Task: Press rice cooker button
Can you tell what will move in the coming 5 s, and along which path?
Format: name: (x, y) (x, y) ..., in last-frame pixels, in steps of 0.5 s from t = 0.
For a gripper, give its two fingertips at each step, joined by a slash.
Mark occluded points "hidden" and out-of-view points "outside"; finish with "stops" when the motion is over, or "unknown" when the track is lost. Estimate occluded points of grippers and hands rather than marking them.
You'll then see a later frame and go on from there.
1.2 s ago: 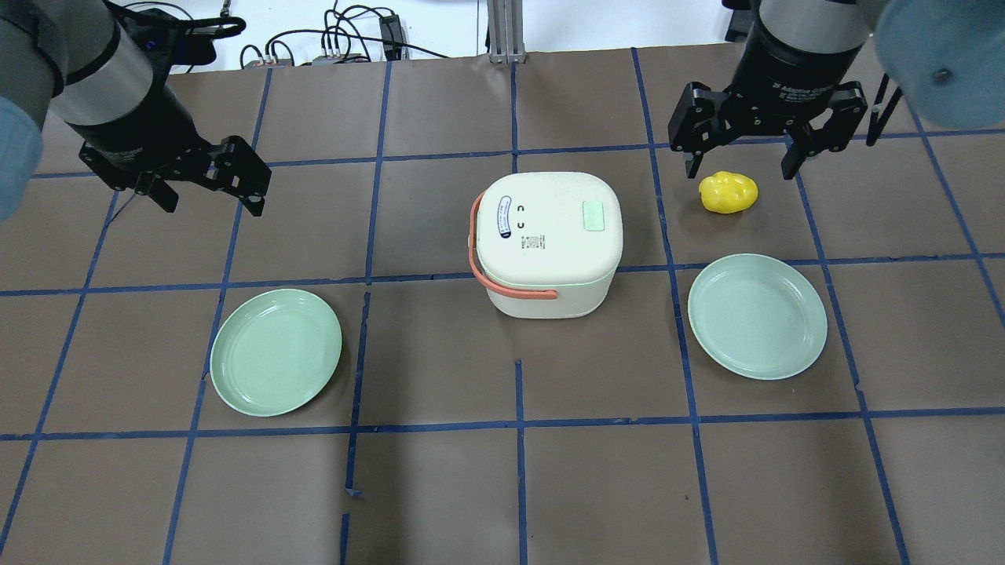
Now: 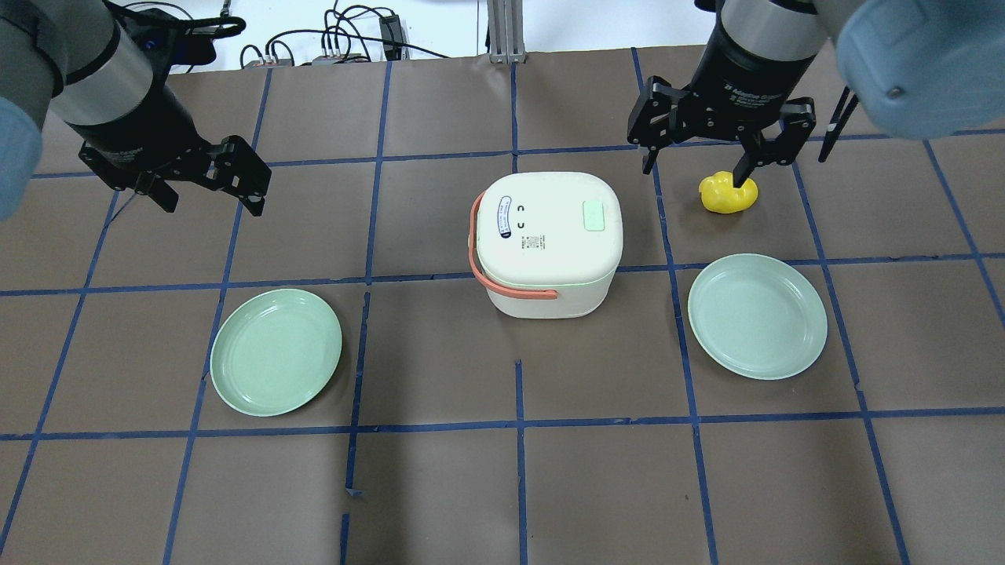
robot's right gripper: (648, 166)/(732, 180) (590, 183)/(646, 193) (588, 204)/(598, 206) (592, 213)/(592, 213) stops

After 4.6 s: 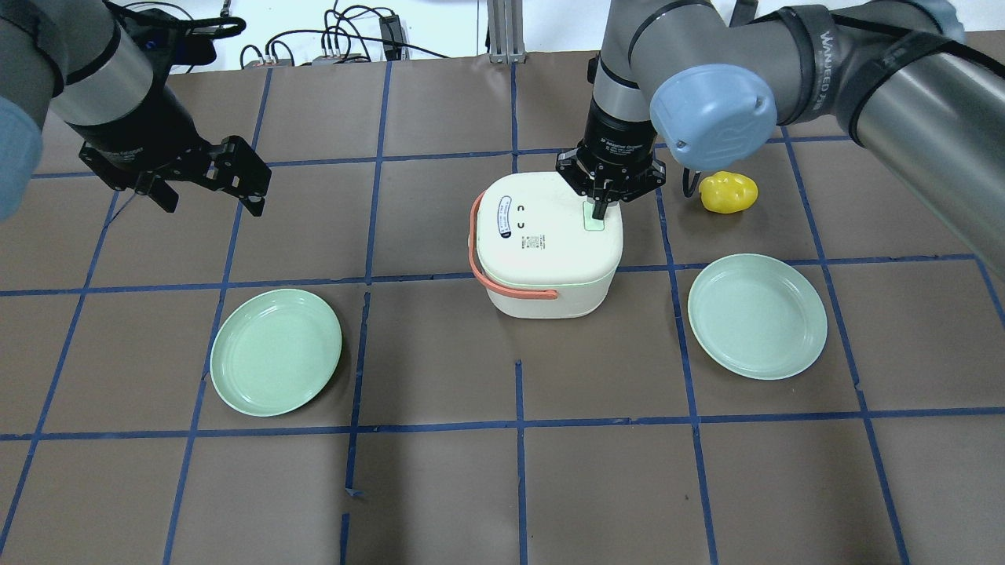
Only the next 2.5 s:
white rice cooker lid: (548, 228) (548, 228) (548, 224) (537, 206) (490, 189) (482, 187)
robot's right gripper: (597, 212)/(598, 212) (597, 213)/(597, 213) (596, 201)/(598, 202) (597, 155)/(638, 161) (642, 131)/(727, 135) (668, 136)/(756, 141)

